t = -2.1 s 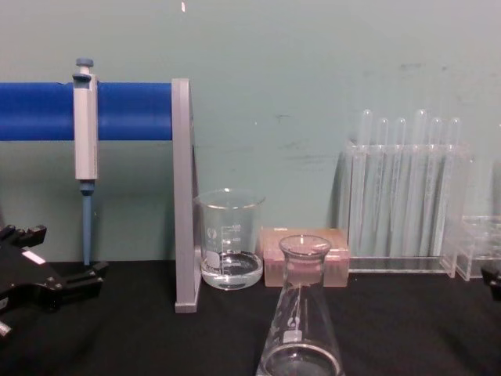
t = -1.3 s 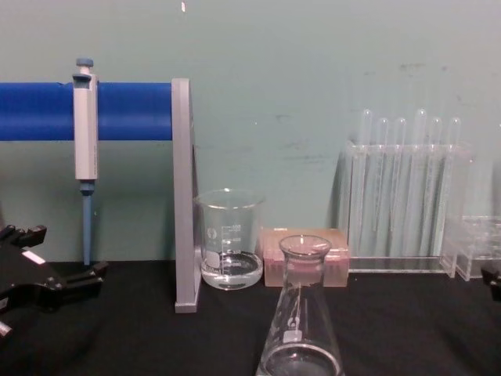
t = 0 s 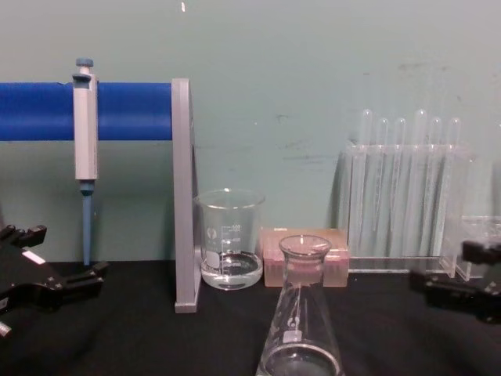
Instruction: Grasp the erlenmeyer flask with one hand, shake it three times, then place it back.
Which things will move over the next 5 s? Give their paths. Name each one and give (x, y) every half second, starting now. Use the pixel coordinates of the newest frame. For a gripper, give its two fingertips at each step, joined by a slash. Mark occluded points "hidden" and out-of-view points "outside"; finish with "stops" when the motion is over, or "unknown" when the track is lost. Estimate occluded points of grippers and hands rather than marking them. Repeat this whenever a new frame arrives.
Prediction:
glass erlenmeyer flask: (301, 329) (301, 329) (301, 329) (301, 329) (301, 329) (301, 329) (301, 329) (301, 329) (301, 329) (307, 308) (319, 254)
robot's right gripper: (418, 274)/(469, 247) (349, 296)/(398, 262) (302, 299)/(351, 262) (279, 293)/(328, 258) (263, 288)/(313, 254) (260, 287)/(309, 254) (258, 289)/(307, 255) (261, 286)/(305, 256) (272, 278)/(295, 262) (274, 268)/(296, 253) (286, 203)/(310, 190)

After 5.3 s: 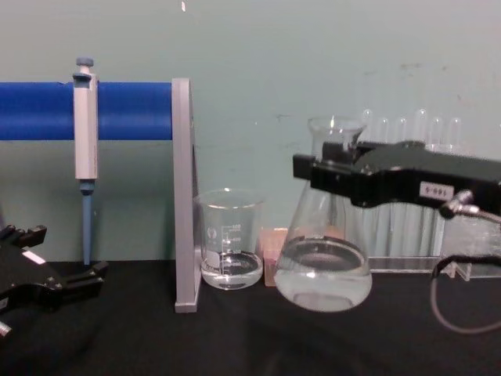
glass erlenmeyer flask: (327, 222) (336, 196) (334, 197) (331, 200) (329, 204) (312, 222) (270, 260) (249, 280) (251, 273) (302, 237) (357, 215)
robot's right gripper: (300, 162)/(324, 151) (312, 130)/(337, 121) (311, 132)/(336, 123) (308, 135)/(332, 126) (306, 137)/(331, 128) (289, 153)/(313, 143) (233, 190)/(256, 174) (203, 211)/(225, 190) (205, 208)/(227, 188) (272, 169)/(296, 156) (330, 155)/(355, 145)

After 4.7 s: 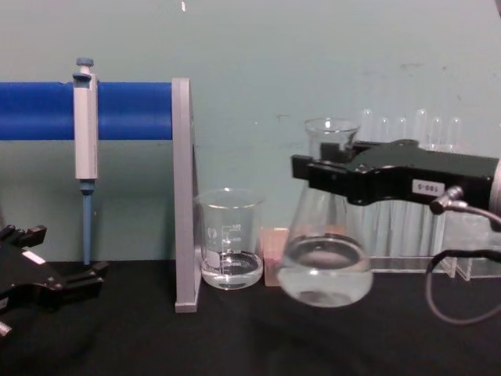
glass erlenmeyer flask: (326, 221) (377, 211) (403, 210) (372, 218) (314, 239) (267, 261) (248, 277) (266, 260) (321, 226) (376, 219) (421, 213)
robot's right gripper: (297, 162)/(321, 150) (350, 155)/(375, 145) (380, 154)/(406, 145) (350, 158)/(375, 148) (281, 172)/(304, 158) (229, 193)/(251, 173) (204, 213)/(224, 189) (225, 193)/(246, 174) (288, 169)/(311, 155) (358, 159)/(384, 150) (404, 159)/(432, 152)

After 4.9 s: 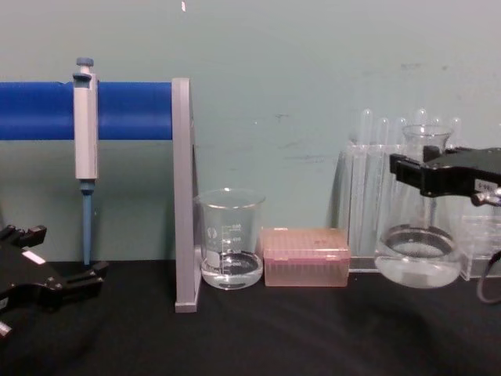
glass erlenmeyer flask: (420, 213) (426, 214) (387, 214) (342, 223) (332, 242) (322, 260) (312, 279) (313, 307) (314, 323) (314, 328) (314, 328)
robot's right gripper: (397, 159)/(425, 152) (404, 160)/(433, 153) (368, 158)/(395, 150) (319, 163)/(343, 153) (293, 170)/(316, 157) (288, 185)/(309, 171) (281, 219)/(302, 204) (281, 256)/(302, 240) (281, 272)/(302, 256) (282, 278)/(302, 262) (281, 279)/(302, 263)

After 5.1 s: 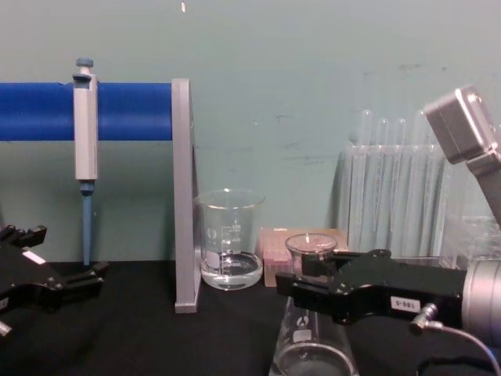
robot's right gripper: (281, 279)/(302, 263) (274, 287)/(309, 260) (269, 291)/(315, 256) (292, 296)/(335, 260) (344, 301)/(383, 260) (376, 272)/(415, 233) (396, 194)/(448, 172) (409, 200)/(471, 187) (405, 260)/(465, 248) (403, 273)/(463, 259) (403, 272)/(463, 258)

